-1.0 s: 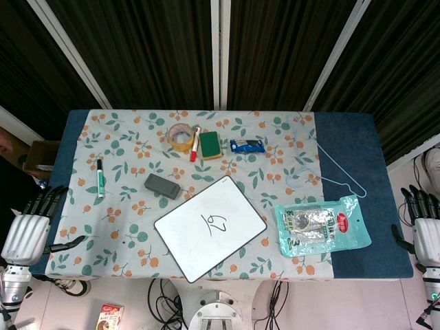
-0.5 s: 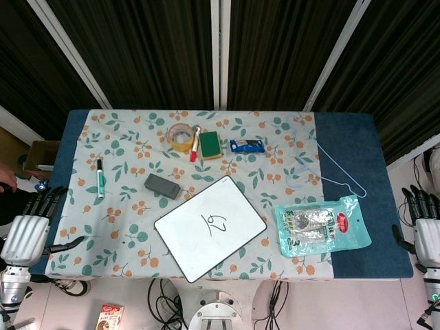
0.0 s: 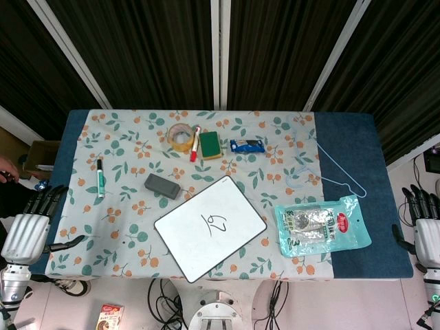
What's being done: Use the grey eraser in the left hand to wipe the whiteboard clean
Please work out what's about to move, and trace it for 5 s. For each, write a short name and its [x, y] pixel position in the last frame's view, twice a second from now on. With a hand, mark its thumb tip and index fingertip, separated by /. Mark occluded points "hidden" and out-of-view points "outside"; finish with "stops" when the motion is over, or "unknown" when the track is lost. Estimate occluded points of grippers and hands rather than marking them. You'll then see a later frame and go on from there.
grey eraser: [162, 186] [162, 186] [162, 186] [162, 186] [162, 186] [162, 186] [162, 187] [166, 187] [184, 200] [202, 233] [204, 237]
left robot hand: [85, 236]/[69, 187] [100, 232]/[93, 183] [128, 218]/[145, 178] [150, 207]/[169, 176] [162, 198]/[176, 179] [160, 198]/[174, 179] [159, 197]/[170, 179] [162, 196]/[173, 178] [179, 210]/[192, 191] [196, 241]/[213, 224] [199, 246]/[215, 229]
right robot hand: [394, 224]/[402, 188] [392, 224]/[399, 188] [395, 225]/[403, 189] [398, 225]/[408, 189] [401, 225]/[411, 189] [401, 226]/[411, 189] [401, 226]/[410, 189] [399, 226]/[409, 189] [399, 224]/[408, 188] [405, 223]/[417, 187] [410, 223]/[422, 188]
human hand: [14, 173]/[16, 182] [14, 142]/[12, 150] [17, 165]/[14, 173] [14, 174]/[12, 182] [13, 162]/[12, 170] [8, 143]/[5, 150] [16, 171]/[14, 179] [14, 165]/[13, 173] [12, 151]/[9, 159] [12, 156]/[8, 165] [14, 172]/[7, 179]

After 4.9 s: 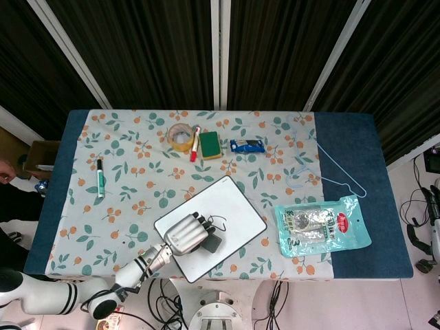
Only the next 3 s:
grey eraser: [203, 238] [206, 235] [210, 232] [214, 221] [210, 203] [184, 182] [156, 179]
left robot hand: [198, 246]/[214, 230] [202, 244]/[217, 227] [207, 240]/[221, 223] [210, 229]/[223, 211] [207, 211]/[217, 193] [181, 192]/[189, 173] [156, 190]/[160, 169]
right robot hand: [409, 224]/[421, 188] [412, 220]/[426, 188] [413, 217]/[429, 188] [413, 218]/[432, 188] [413, 218]/[430, 186] [412, 221]/[426, 187] [407, 223]/[420, 187]
human hand: [14, 175]/[8, 182] [11, 160]/[6, 168] [5, 150]/[1, 157] [12, 171]/[7, 179] [12, 166]/[8, 173] [10, 157]/[6, 164] [10, 166]/[5, 174]

